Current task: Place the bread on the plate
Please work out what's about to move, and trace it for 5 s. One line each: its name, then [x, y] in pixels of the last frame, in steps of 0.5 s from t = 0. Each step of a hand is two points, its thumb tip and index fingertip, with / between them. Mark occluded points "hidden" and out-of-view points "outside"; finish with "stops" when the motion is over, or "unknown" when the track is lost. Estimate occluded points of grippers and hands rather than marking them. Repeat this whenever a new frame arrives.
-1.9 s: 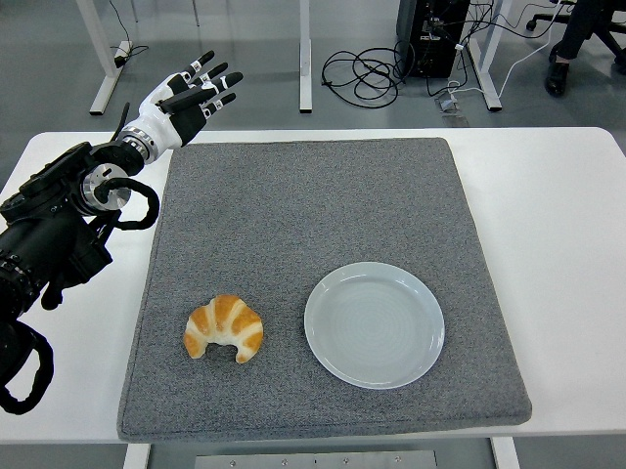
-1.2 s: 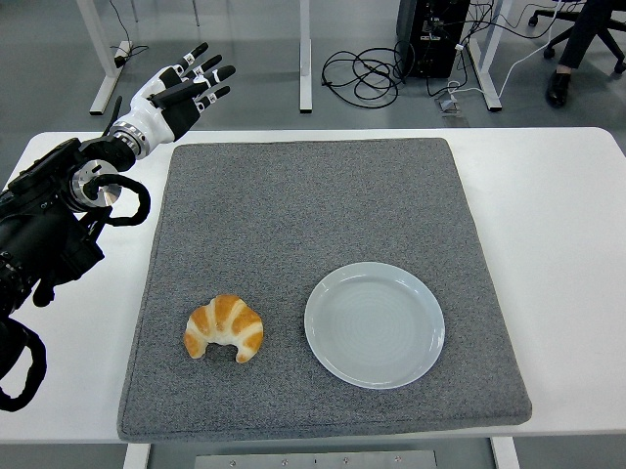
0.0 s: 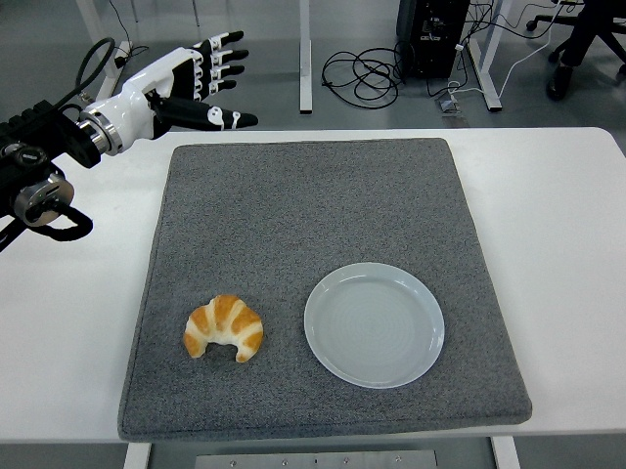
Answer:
croissant: [224, 327] [224, 327] [224, 327] [224, 327] [224, 327] [224, 327] [224, 327] [224, 327] [224, 327] [224, 327] [222, 313]
five-fingered robot hand: [257, 120]/[243, 34] [240, 200]/[264, 95] [176, 231]/[231, 128] [176, 304]/[246, 215] [196, 351]/[268, 271] [210, 354]/[280, 278] [213, 354]/[281, 279] [214, 354]/[280, 278] [217, 353]/[282, 279] [222, 350]/[272, 301] [225, 331]/[262, 303]

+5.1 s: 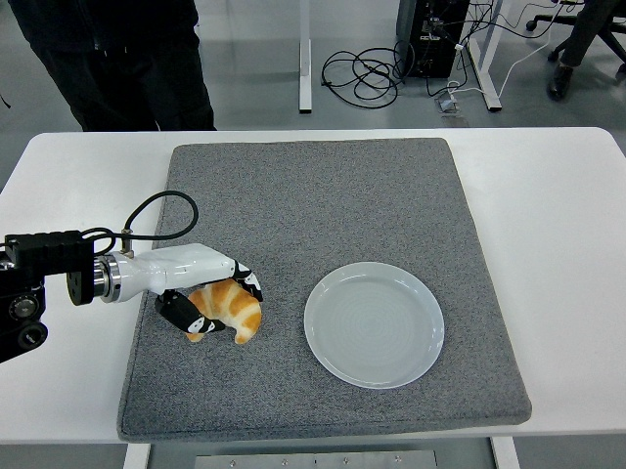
croissant: [222, 310] [228, 174] [225, 155] [258, 161] [351, 201] [397, 263] [382, 297] [371, 320] stops
five-fingered robot hand: [225, 326]/[261, 300] [232, 193]/[271, 160] [229, 176]/[269, 143] [261, 181]/[303, 150] [353, 220]/[399, 196] [397, 279]/[446, 262] [382, 310]/[427, 297] [371, 333]/[411, 320] [372, 338]/[410, 325] [372, 338]/[410, 326] [355, 346]/[428, 303]

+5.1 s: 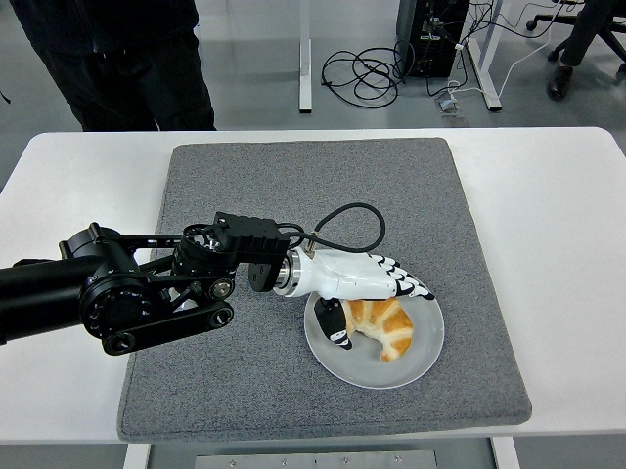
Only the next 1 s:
five-fingered robot hand: [350, 348]/[433, 297] [347, 277]/[436, 210] [294, 110]/[303, 33]

